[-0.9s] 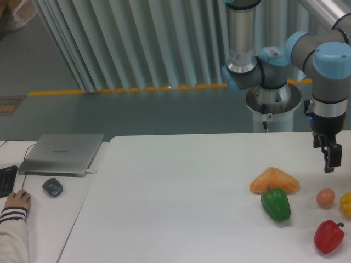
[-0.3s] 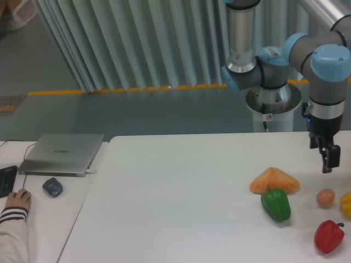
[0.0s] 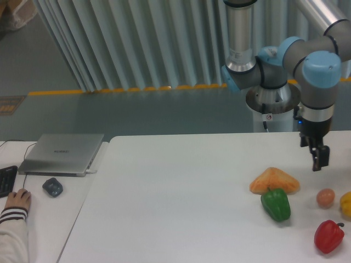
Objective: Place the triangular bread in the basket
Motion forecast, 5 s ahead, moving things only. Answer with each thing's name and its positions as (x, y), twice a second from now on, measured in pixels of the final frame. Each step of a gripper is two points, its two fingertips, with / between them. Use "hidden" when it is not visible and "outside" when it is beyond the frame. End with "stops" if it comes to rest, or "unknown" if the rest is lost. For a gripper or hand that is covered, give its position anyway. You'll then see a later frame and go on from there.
triangular bread: (275, 182) (275, 182) (275, 182) (275, 182) (276, 182) (277, 181) (296, 172) (320, 159) hidden hidden hidden
gripper: (320, 170)/(308, 148) (291, 165)/(281, 144) (285, 172)/(275, 151) (289, 183)/(276, 161) (289, 188)/(276, 166) (287, 180)/(286, 180) (288, 166)/(288, 166) (328, 157)/(328, 157) outside outside outside

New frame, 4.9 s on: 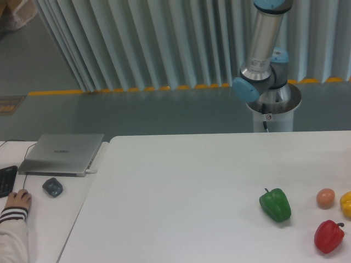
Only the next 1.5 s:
gripper: outside outside outside (318, 171)/(315, 148)

